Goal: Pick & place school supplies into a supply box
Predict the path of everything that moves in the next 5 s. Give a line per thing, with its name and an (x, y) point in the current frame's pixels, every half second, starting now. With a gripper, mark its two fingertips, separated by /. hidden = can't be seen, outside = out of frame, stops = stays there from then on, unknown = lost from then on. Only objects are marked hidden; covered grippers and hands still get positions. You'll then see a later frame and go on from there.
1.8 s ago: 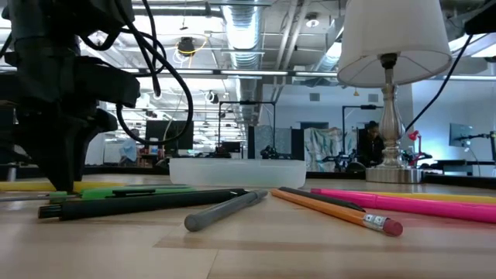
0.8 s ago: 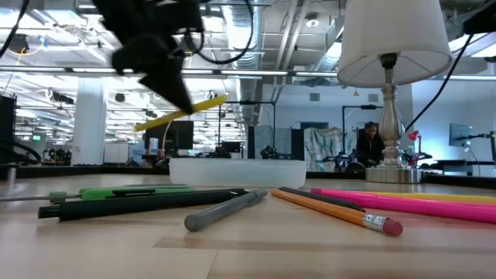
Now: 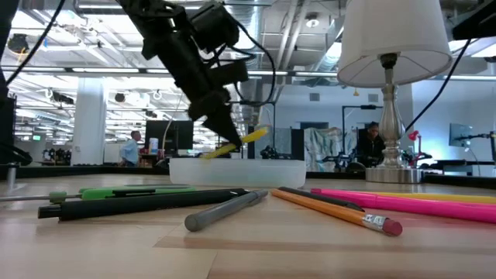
yellow pen: (434, 198) (434, 198) (434, 198) (434, 198) (434, 198) (433, 198) (428, 197) (417, 196) (396, 192) (371, 181) (322, 141)
robot's left gripper: (241, 143)/(241, 144) (237, 124)/(236, 128) (174, 106)/(168, 109) (148, 81)/(142, 83) (143, 69)/(138, 70) (141, 64)/(136, 65) (136, 72)/(130, 73) (134, 76)/(129, 78) stops
robot's right gripper: (481, 30)/(456, 34) (395, 89)/(386, 91) (403, 131)/(395, 136) (419, 166)/(409, 168) (426, 193)/(417, 191) (417, 211)/(410, 207) (406, 205)/(401, 203) (406, 206)/(405, 206) (400, 205)/(399, 204) (370, 185)/(370, 184) (321, 138)/(320, 137)

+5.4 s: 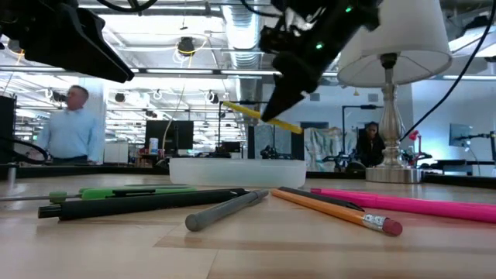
yellow pen: (263, 117) (258, 140) (255, 153) hidden hidden hidden hidden hidden hidden hidden hidden
green-handled scissors: (101, 195) (101, 195) (101, 195) (101, 195) (101, 195) (101, 195) (101, 195) (101, 194) (97, 192) (89, 191) (86, 191)
robot's left gripper: (133, 77)/(128, 80) (130, 78)/(123, 80) (130, 78)/(123, 80) (116, 91)/(105, 89) (145, 98)/(133, 95) (175, 158)/(166, 159) (181, 156)/(173, 157) (175, 173)/(168, 175) (153, 201)/(144, 205) (98, 207)/(81, 212) (106, 206)/(87, 211)
robot's right gripper: (263, 120)/(264, 120) (258, 158)/(259, 157) (256, 157)/(258, 155) (255, 106)/(255, 106) (296, 49)/(288, 51) (356, 36)/(344, 36) outside outside outside outside outside

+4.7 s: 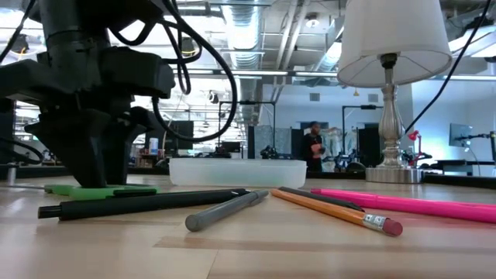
green-handled scissors: (87, 191) (86, 191) (85, 191) (85, 191) (129, 147) (203, 121) (234, 132) hidden hidden hidden hidden
robot's left gripper: (103, 204)/(84, 209) (105, 206)/(91, 210) (111, 204)/(100, 208) (111, 201)/(101, 205) (159, 148)/(152, 150) (241, 108)/(242, 109) (269, 119)/(272, 119) (263, 141)/(268, 142) (268, 135)/(272, 137) (227, 103)/(223, 108) (180, 109)/(178, 121)
robot's right gripper: outside outside outside outside outside (494, 6)/(470, 11) outside/(494, 2) outside/(493, 0) (454, 53)/(440, 55) (441, 134)/(428, 136) (448, 200)/(434, 197)

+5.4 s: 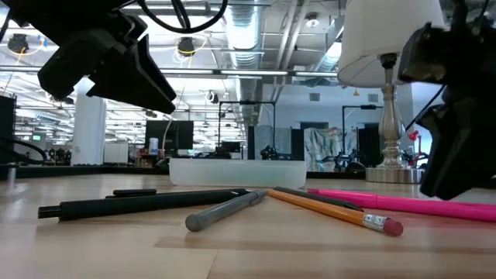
pink pencil with blue eraser: hidden hidden (429, 201) (431, 199) (429, 197) (429, 197) (429, 197) (408, 191) (352, 175) (296, 159) (259, 147)
robot's left gripper: (176, 98)/(175, 110) (174, 99)/(173, 111) (174, 99)/(173, 111) (174, 99)/(173, 111) (174, 99)/(173, 111) (173, 102)/(171, 114) (172, 102)/(171, 114) (171, 102)/(169, 114) (165, 100)/(161, 112) (150, 95)/(144, 109) (144, 92)/(138, 106)
robot's right gripper: (437, 197)/(426, 194) (438, 192)/(424, 191) (444, 202)/(431, 199) (449, 210)/(439, 206) (453, 212)/(448, 209) (456, 211)/(451, 209) (451, 210)/(451, 209) (438, 181)/(438, 180) (353, 122)/(353, 122) (268, 125)/(268, 125) (259, 147)/(259, 147)

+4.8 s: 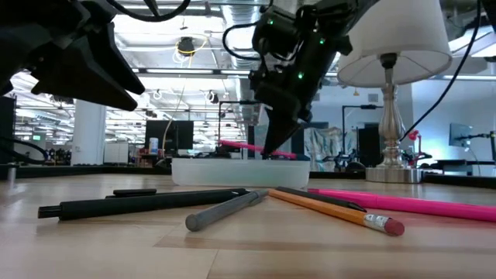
pink pencil with blue eraser: (262, 150) (254, 143) hidden hidden hidden hidden hidden hidden hidden hidden hidden
black click pen: (143, 204) (143, 204) (143, 204) (143, 204) (143, 204) (143, 204) (143, 204) (143, 204) (144, 205) (139, 206) (133, 208)
robot's left gripper: (144, 92)/(138, 107) (144, 92)/(138, 106) (144, 92)/(138, 106) (150, 91)/(144, 102) (186, 102)/(179, 102) (204, 143)/(199, 143) (209, 152)/(205, 154) (208, 165)/(202, 171) (208, 184)/(201, 194) (210, 186)/(202, 194) (191, 200)/(181, 209)
robot's right gripper: (267, 151)/(267, 151) (255, 145)/(256, 145) (250, 142)/(253, 142) (262, 107)/(261, 107) (310, 87)/(305, 86) (362, 88)/(355, 84) (397, 60)/(389, 57) (421, 41)/(412, 39) stops

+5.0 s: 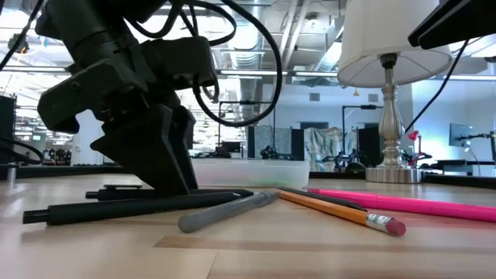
black click pen: (171, 195) (171, 194) (177, 192) (178, 191) (184, 191) (193, 186) (219, 148) (234, 133) (236, 140) hidden hidden
robot's left gripper: (188, 201)/(179, 210) (172, 206)/(167, 213) (162, 212)/(160, 213) (170, 198)/(163, 201) (182, 195)/(178, 197) (184, 192)/(183, 193) (201, 157)/(201, 157) (229, 132)/(229, 133) (232, 140)/(232, 142) (233, 131)/(232, 134) (203, 116)/(199, 123)
robot's right gripper: (422, 43)/(413, 41) (422, 43)/(413, 42) (422, 44)/(413, 42) (424, 45)/(415, 43) (421, 65)/(412, 61) (419, 65)/(411, 62) (419, 65)/(411, 62) (419, 65)/(411, 62) (421, 67)/(412, 64) (404, 91)/(398, 90) (420, 151)/(410, 150)

